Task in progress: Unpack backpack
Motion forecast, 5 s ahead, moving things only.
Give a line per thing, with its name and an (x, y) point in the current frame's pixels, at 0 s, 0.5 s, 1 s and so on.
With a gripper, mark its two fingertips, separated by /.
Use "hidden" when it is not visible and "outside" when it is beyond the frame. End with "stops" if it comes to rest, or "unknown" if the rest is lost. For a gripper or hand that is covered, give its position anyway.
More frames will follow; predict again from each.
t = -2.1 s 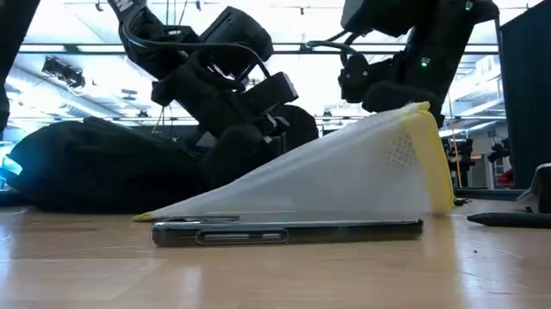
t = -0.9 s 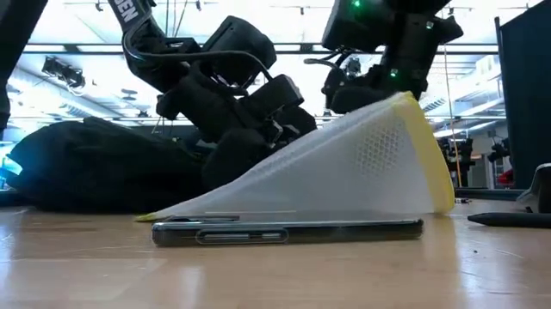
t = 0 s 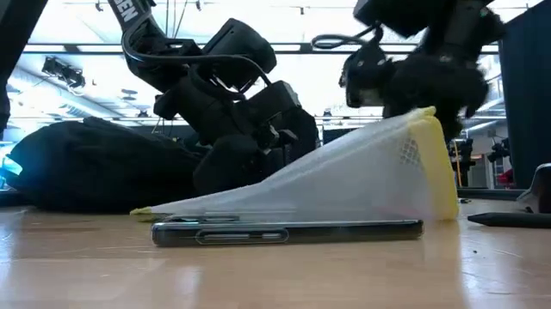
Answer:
white mesh pouch with yellow zipper: (346, 177) (351, 179) (347, 191) (346, 194) (348, 187) (344, 182) (331, 173) (326, 170) (320, 168) (314, 167) (345, 171)
small pink and white box: (383, 207) (396, 208) (405, 208) (406, 209) (401, 208) (387, 208) (349, 208) (342, 207) (336, 206) (334, 205) (389, 178)
left gripper: (293, 199)/(312, 192) (293, 199)/(312, 192) (293, 199)/(310, 193) (293, 199)/(310, 193) (264, 185)/(284, 179) (263, 187)/(286, 180) (269, 191)/(293, 184) (270, 194)/(292, 188) (274, 196)/(290, 191) (280, 196)/(289, 192) (283, 194)/(289, 192)
right gripper: (408, 163)/(420, 163) (422, 142)/(432, 142) (438, 174)/(451, 172) (445, 191)/(461, 191) (442, 193)/(463, 195) (426, 189)/(448, 192) (400, 196)/(422, 199) (385, 184)/(401, 187) (373, 183)/(387, 186) (366, 199)/(383, 202) (406, 175)/(423, 177)

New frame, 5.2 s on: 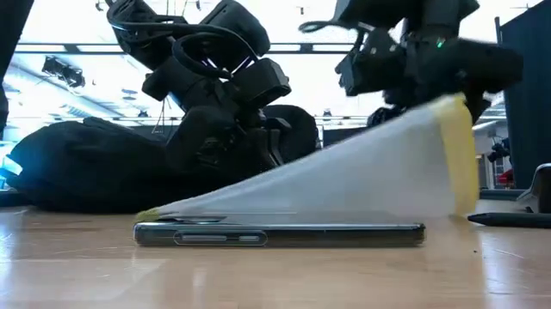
white mesh pouch with yellow zipper: (357, 173) (370, 188) (367, 196) (366, 199) (362, 191) (356, 176) (346, 179) (346, 184) (355, 194) (378, 195) (379, 197)
black backpack: (162, 165) (162, 165) (162, 165) (162, 165) (162, 165) (162, 165) (165, 165) (172, 166) (185, 166) (178, 168) (168, 168)
small pink and white box: (412, 167) (491, 136) (521, 187) (539, 215) (542, 221) stops
black pen: (517, 220) (517, 220) (517, 221) (524, 221) (529, 221) (529, 221) (529, 221) (529, 221) (529, 221) (529, 221) hidden
left gripper: (284, 194)/(289, 192) (285, 195)/(289, 193) (286, 196)/(290, 194) (282, 195)/(296, 192) (286, 190)/(305, 184) (295, 183)/(313, 174) (304, 183)/(318, 177) (316, 191)/(324, 187) (327, 200)/(332, 197) (327, 201)/(332, 199) (295, 196)/(311, 191)
right gripper: (422, 165)/(439, 167) (512, 136)/(534, 137) (535, 177)/(545, 180) (522, 195)/(543, 197) (469, 185)/(495, 187) (405, 167)/(423, 168) (391, 158)/(407, 159) (401, 162)/(412, 162) (418, 192)/(428, 193) (416, 203)/(427, 204) (405, 200)/(419, 202)

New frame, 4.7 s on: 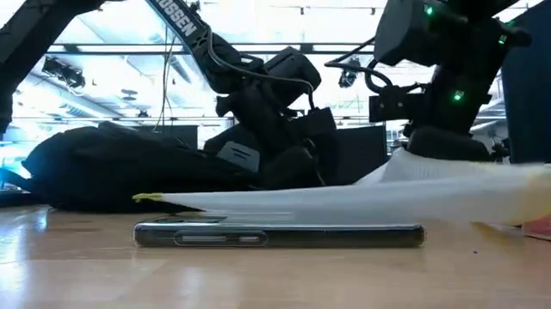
white mesh pouch with yellow zipper: (392, 195) (370, 199) (345, 193) (332, 183) (322, 170) (315, 175) (309, 191) (305, 201) (302, 201) (301, 201) (301, 195)
white charger block: hidden hidden hidden hidden hidden hidden hidden (439, 139) (481, 184) (498, 202) (498, 202)
left gripper: (325, 201)/(331, 198) (275, 192)/(298, 186) (222, 161)/(243, 151) (248, 169)/(264, 161) (293, 187)/(303, 182) (312, 195)/(319, 191) (312, 196)/(319, 192) (307, 192)/(317, 188) (296, 181)/(315, 174) (251, 166)/(279, 161) (206, 181)/(233, 177)
right gripper: (412, 204)/(424, 205) (401, 197)/(417, 199) (395, 195)/(412, 197) (386, 190)/(403, 192) (375, 183)/(392, 185) (378, 167)/(397, 167) (392, 144)/(414, 141) (408, 142)/(432, 139) (427, 173)/(452, 173) (430, 190)/(453, 192) (408, 188)/(423, 190)

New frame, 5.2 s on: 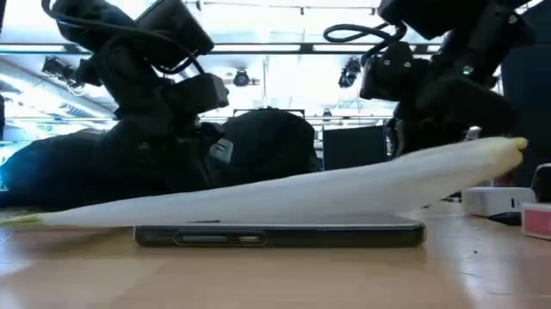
white mesh pouch with yellow zipper: (301, 191) (297, 183) (155, 225) (142, 227) (142, 226) (138, 220) (121, 212) (125, 200) (125, 202) (125, 211) (132, 213)
left gripper: (194, 197)/(217, 191) (196, 203)/(205, 201) (138, 202)/(148, 199) (148, 163)/(170, 160) (157, 176)/(176, 172) (137, 202)/(152, 198) (133, 199)/(144, 196) (137, 175)/(159, 171) (160, 163)/(178, 158) (133, 195)/(154, 190) (152, 187)/(170, 182)
right gripper: (396, 185)/(406, 186) (370, 185)/(377, 186) (358, 191)/(365, 193) (360, 192)/(372, 194) (353, 177)/(368, 182) (336, 209)/(351, 211) (327, 207)/(335, 209) (306, 196)/(313, 202) (306, 193)/(315, 200) (303, 181)/(320, 190) (293, 171)/(307, 178)

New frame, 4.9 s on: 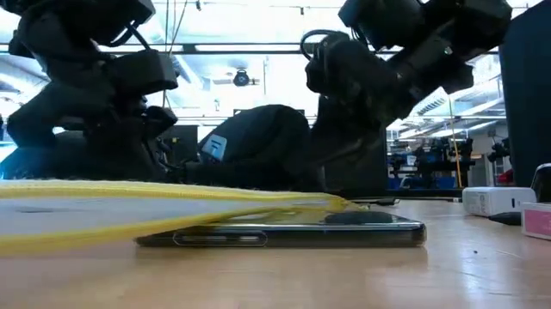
white mesh pouch with yellow zipper: (125, 211) (160, 222) (218, 224) (230, 220) (241, 211) (252, 192) (241, 159) (208, 133) (190, 129) (207, 139) (244, 155)
left gripper: (146, 191)/(165, 185) (174, 174)/(187, 170) (193, 164)/(202, 161) (194, 167)/(203, 163) (196, 175)/(205, 172) (200, 192)/(209, 189) (202, 203)/(211, 200) (202, 204)/(211, 201) (202, 204)/(211, 201) (202, 201)/(213, 197) (202, 195)/(216, 191)
right gripper: (282, 167)/(297, 174) (336, 187)/(348, 191) (391, 197)/(401, 199) (408, 197)/(418, 199) (412, 194)/(422, 196) (398, 184)/(406, 188) (368, 176)/(375, 181) (343, 169)/(349, 176) (340, 161)/(346, 170) (347, 160)/(353, 168) (359, 163)/(367, 170)

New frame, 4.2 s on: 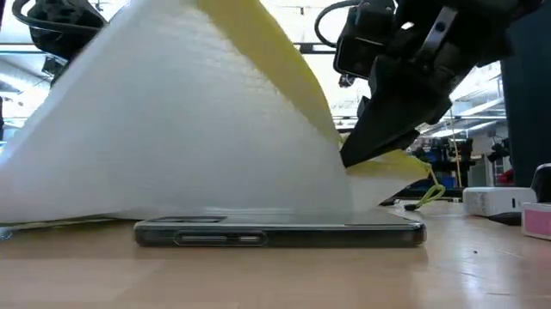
white mesh pouch with yellow zipper: (185, 129) (222, 145) (259, 162) (288, 177) (288, 186) (280, 191) (333, 184) (366, 181) (353, 181) (331, 181) (310, 180)
black backpack: hidden hidden hidden (162, 165) (162, 165) (165, 165) (175, 164) (182, 164) stops
left gripper: (202, 204)/(211, 201) (202, 199)/(214, 194) (202, 193)/(217, 188) (204, 191)/(220, 185) (211, 202)/(220, 197) (224, 203)/(231, 199) (260, 199)/(267, 196) (253, 198)/(267, 193) (215, 183)/(234, 174) (185, 168)/(205, 156) (156, 203)/(181, 196)
right gripper: (339, 158)/(345, 167) (352, 161)/(359, 169) (364, 165)/(372, 170) (378, 169)/(387, 173) (398, 179)/(408, 182) (375, 185)/(383, 187) (361, 183)/(370, 186) stops

